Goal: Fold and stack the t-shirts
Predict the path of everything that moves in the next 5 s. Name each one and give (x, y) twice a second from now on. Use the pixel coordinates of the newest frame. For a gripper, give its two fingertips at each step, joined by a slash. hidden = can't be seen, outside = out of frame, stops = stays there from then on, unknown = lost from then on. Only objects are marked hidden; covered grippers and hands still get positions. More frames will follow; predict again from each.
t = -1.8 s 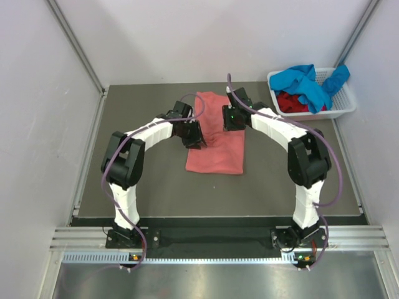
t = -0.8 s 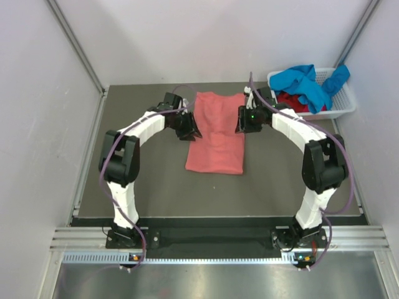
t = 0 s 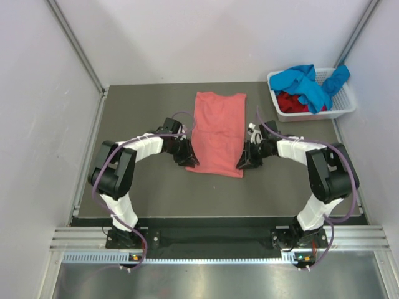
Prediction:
salmon pink t-shirt: (217, 135) (217, 135) (217, 135) (217, 135) (217, 135) (217, 135) (217, 135) (217, 135) (217, 135) (214, 157) (213, 165)
robot's left gripper: (195, 165)/(199, 164) (195, 169)/(198, 167) (192, 164)/(196, 162) (204, 137)/(207, 135) (185, 141)/(195, 136) (179, 172)/(190, 165) (185, 173)/(193, 165) (189, 171)/(192, 168) (190, 170)/(190, 170) (186, 199)/(186, 199) (184, 204)/(184, 204)
robot's right gripper: (236, 167)/(238, 168) (220, 172)/(221, 172) (231, 151)/(232, 152) (234, 140)/(235, 141) (243, 135)/(250, 138) (245, 175)/(253, 179) (241, 173)/(247, 178) (238, 172)/(243, 177) (240, 175)/(240, 175) (246, 198)/(246, 198) (248, 201)/(248, 201)

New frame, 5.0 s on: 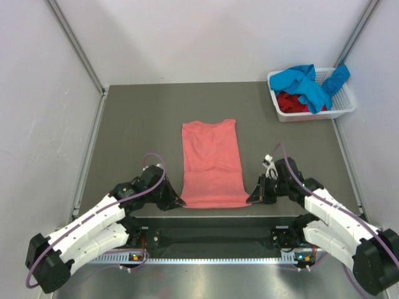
salmon pink t-shirt: (213, 166) (210, 149) (211, 145) (211, 143) stops
robot's left gripper: (184, 204)/(184, 204) (179, 147)/(179, 147) (186, 132)/(186, 132) (187, 128)/(187, 128) (187, 127)/(187, 127) (180, 125)/(186, 120) (203, 125)/(205, 123) (209, 134)/(210, 133) (204, 123)/(204, 123) (197, 117)/(199, 116) (205, 135)/(207, 133)
robot's right gripper: (248, 200)/(248, 200) (236, 140)/(236, 140) (234, 129)/(234, 129) (233, 125)/(233, 125) (232, 126)/(232, 126) (233, 114)/(239, 118) (230, 122)/(231, 122) (215, 132)/(215, 132) (216, 121)/(216, 121) (227, 113)/(227, 113) (215, 132)/(216, 132)

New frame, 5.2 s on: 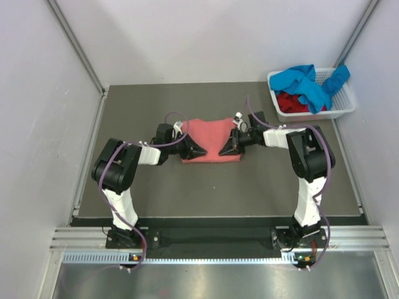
robot's left gripper: (205, 153)/(206, 151) (196, 149)/(197, 148) (205, 162)/(206, 161) (193, 161)/(195, 159) (202, 140)/(202, 139) (188, 128)/(189, 126) (195, 125)/(196, 124) (178, 119)/(185, 112) (174, 133)/(185, 129) (187, 130)/(195, 127) (191, 130)/(191, 130)
robot's right gripper: (219, 153)/(219, 153) (228, 153)/(228, 153) (221, 160)/(222, 160) (234, 159)/(234, 159) (206, 140)/(206, 140) (229, 126)/(229, 126) (220, 123)/(220, 123) (233, 119)/(234, 119) (246, 126)/(250, 127) (248, 140)/(251, 141) (248, 144)/(251, 145)

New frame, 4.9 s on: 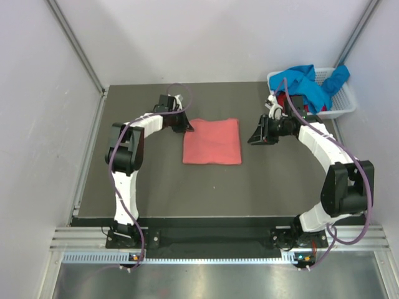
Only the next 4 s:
salmon pink t-shirt: (212, 142) (178, 128) (148, 114) (134, 107) (130, 104) stops
robot's left gripper: (192, 130)/(192, 130) (153, 116)/(153, 116) (135, 104)/(135, 104) (112, 92)/(112, 92) (114, 91)/(114, 91) (105, 81)/(123, 82) (162, 102)/(182, 101) (165, 167)/(177, 166) (177, 176)/(181, 175)
robot's right gripper: (248, 143)/(251, 143) (248, 155)/(251, 155) (251, 164)/(254, 165) (250, 165)/(253, 166) (250, 166)/(252, 167) (249, 164)/(251, 165) (249, 160)/(253, 160) (246, 179)/(257, 183) (254, 172)/(263, 173)

